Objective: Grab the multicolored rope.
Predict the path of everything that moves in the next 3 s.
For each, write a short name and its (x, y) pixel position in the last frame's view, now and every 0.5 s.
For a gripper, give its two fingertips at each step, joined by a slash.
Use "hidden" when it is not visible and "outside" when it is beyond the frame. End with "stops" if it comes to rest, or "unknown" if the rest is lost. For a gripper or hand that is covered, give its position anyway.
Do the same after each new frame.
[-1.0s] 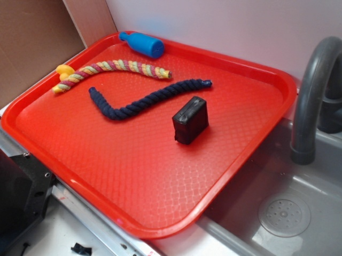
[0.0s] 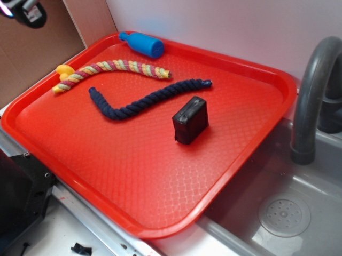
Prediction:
multicolored rope: (112, 66) (112, 66) (112, 66) (113, 65) (114, 65) (102, 55) (80, 37)
robot's right gripper: (20, 11)/(41, 18) (73, 23)/(87, 35) (99, 36)/(109, 51) (112, 61)/(120, 77) (118, 62)/(123, 74) (117, 65)/(120, 72) (96, 47)/(103, 54)

